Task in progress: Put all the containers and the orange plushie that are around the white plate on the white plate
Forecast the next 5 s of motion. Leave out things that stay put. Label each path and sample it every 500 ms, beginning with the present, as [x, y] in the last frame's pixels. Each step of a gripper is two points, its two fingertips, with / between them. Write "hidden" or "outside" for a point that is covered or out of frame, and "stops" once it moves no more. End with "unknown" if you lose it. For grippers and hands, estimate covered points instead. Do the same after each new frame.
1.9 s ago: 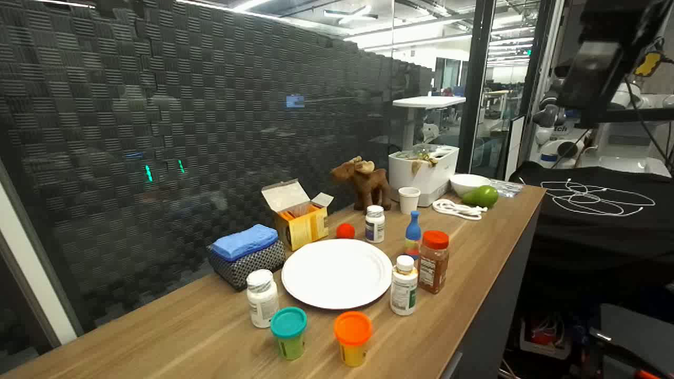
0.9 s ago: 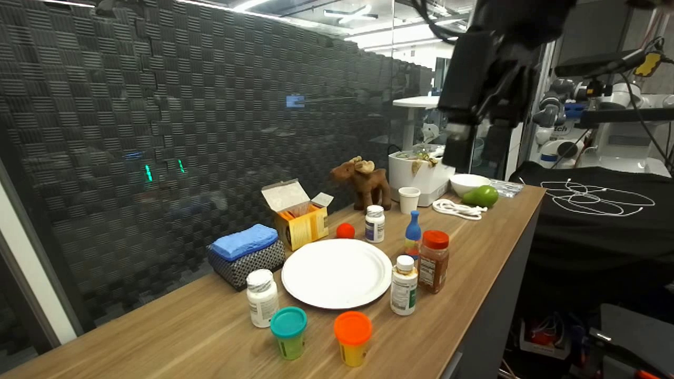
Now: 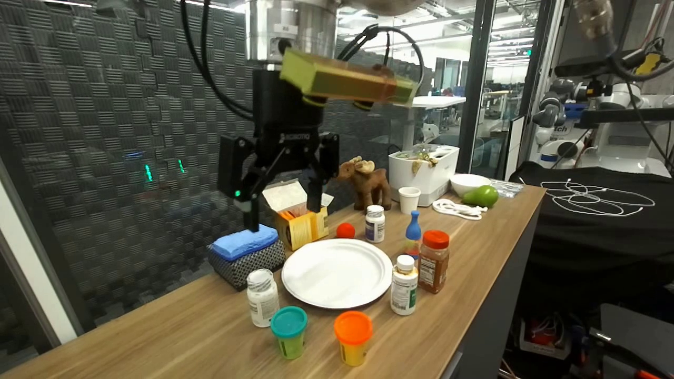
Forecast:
white pill bottle: [263, 299] [263, 299] [263, 299] [263, 299] [261, 297] [282, 258] [302, 225] [314, 232] [319, 242] [315, 251] [314, 253]
gripper: [311, 210]/[255, 228] [285, 256]/[231, 288] [287, 255]/[243, 287] [282, 265]/[247, 291] [272, 274]/[252, 289] [272, 227]/[251, 238] [316, 207]/[298, 216] [334, 219]/[317, 227] [329, 225]/[311, 230] [327, 237]/[309, 243] [322, 228]/[285, 245]

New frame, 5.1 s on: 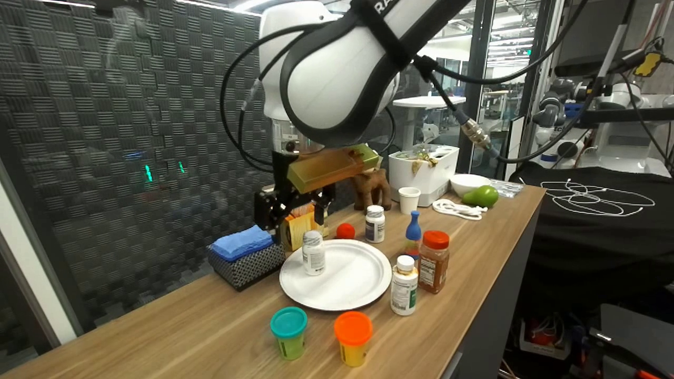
green tub with teal lid: [290, 333] [290, 333] [290, 333] [290, 333] [290, 333] [287, 329] [275, 304] [280, 259] [299, 254] [306, 264] [310, 279]
gripper: [318, 224]/[279, 242] [311, 228]/[261, 253] [322, 300]/[265, 335] [326, 319]/[276, 358] [318, 317]/[270, 353] [301, 319]/[272, 340] [283, 290]/[257, 307] [292, 248]/[269, 260] [309, 243]/[288, 253] [317, 261]/[295, 271] [320, 271]/[298, 281]

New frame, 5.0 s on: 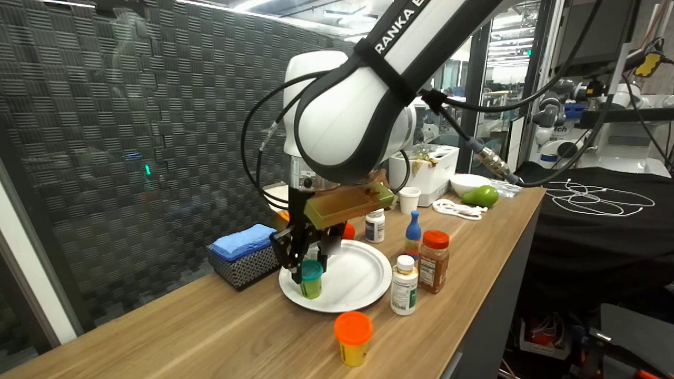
yellow tub with orange lid: [353, 338] [353, 338] [353, 338] [353, 338] [353, 338] [353, 338] [354, 338] [343, 324] [334, 292] [335, 283] [336, 283]
gripper: [320, 271]/[298, 281] [330, 254]/[292, 270] [341, 245]/[293, 261] [384, 286]/[338, 318] [390, 300]/[353, 340] [385, 312]/[350, 353] [368, 316]/[334, 352] [357, 322]/[336, 342] [337, 277]/[314, 291] [346, 276]/[325, 289] [339, 270]/[318, 282]

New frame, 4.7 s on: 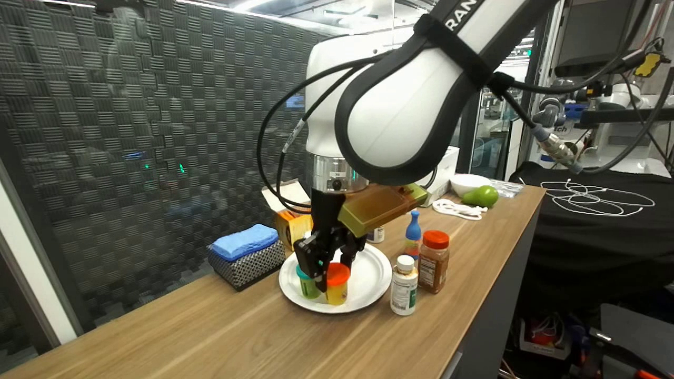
gripper: [344, 275]/[323, 289] [339, 268]/[318, 280] [343, 273]/[322, 285] [346, 274]/[315, 291] [345, 243]/[306, 260] [371, 201]/[332, 211] [402, 204]/[363, 213] [410, 212]/[369, 224] [410, 222]/[370, 233] [424, 253]/[385, 269] [418, 254]/[381, 270]

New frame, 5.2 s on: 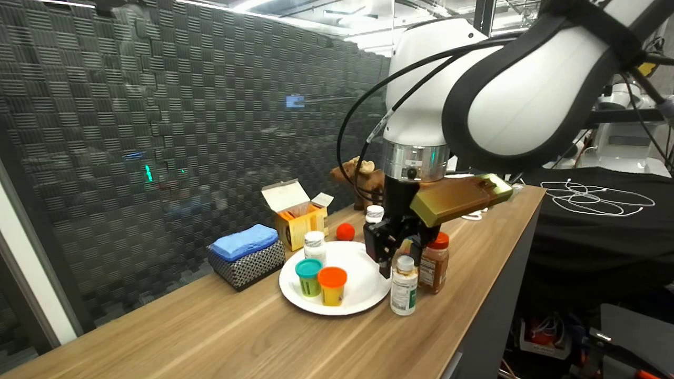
white bottle with green label: [403, 286] [403, 282] [385, 272] [364, 262] [344, 252] [340, 247] [336, 243] stops
gripper: [413, 263]/[385, 275] [408, 264]/[389, 272] [393, 247]/[373, 253] [372, 241]/[353, 246] [352, 237]/[333, 242] [348, 239]/[329, 243] [343, 229]/[324, 233] [342, 225]/[324, 228] [340, 230]/[322, 233] [350, 222]/[313, 228] [394, 210]/[352, 220]

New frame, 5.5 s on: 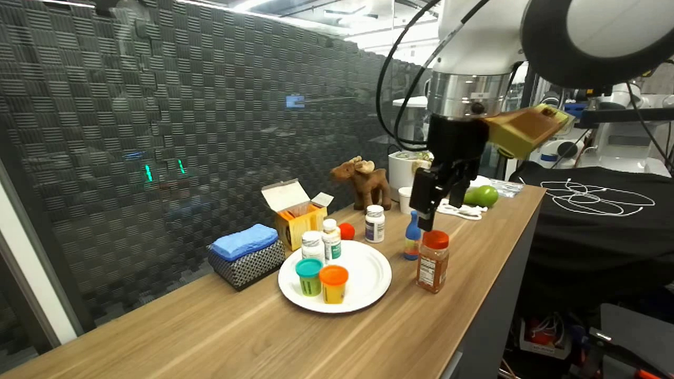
yellow tub with orange lid: [334, 284] [334, 284] [334, 284] [334, 284] [334, 284] [334, 284] [334, 284] [334, 284] [333, 284] [327, 287] [319, 290]
spice jar with red lid: [433, 262] [433, 262] [433, 262] [429, 261] [404, 257] [378, 253] [359, 248] [349, 242] [344, 248] [337, 259] [334, 266]
gripper: [453, 207]/[426, 228] [460, 232]/[445, 251] [441, 236]/[422, 253] [437, 232]/[425, 244] [440, 237]/[426, 249] [393, 225]/[377, 237] [356, 220]/[339, 231] [352, 217]/[336, 227] [347, 221]/[331, 231] [339, 232]/[323, 244] [335, 239]/[318, 252]

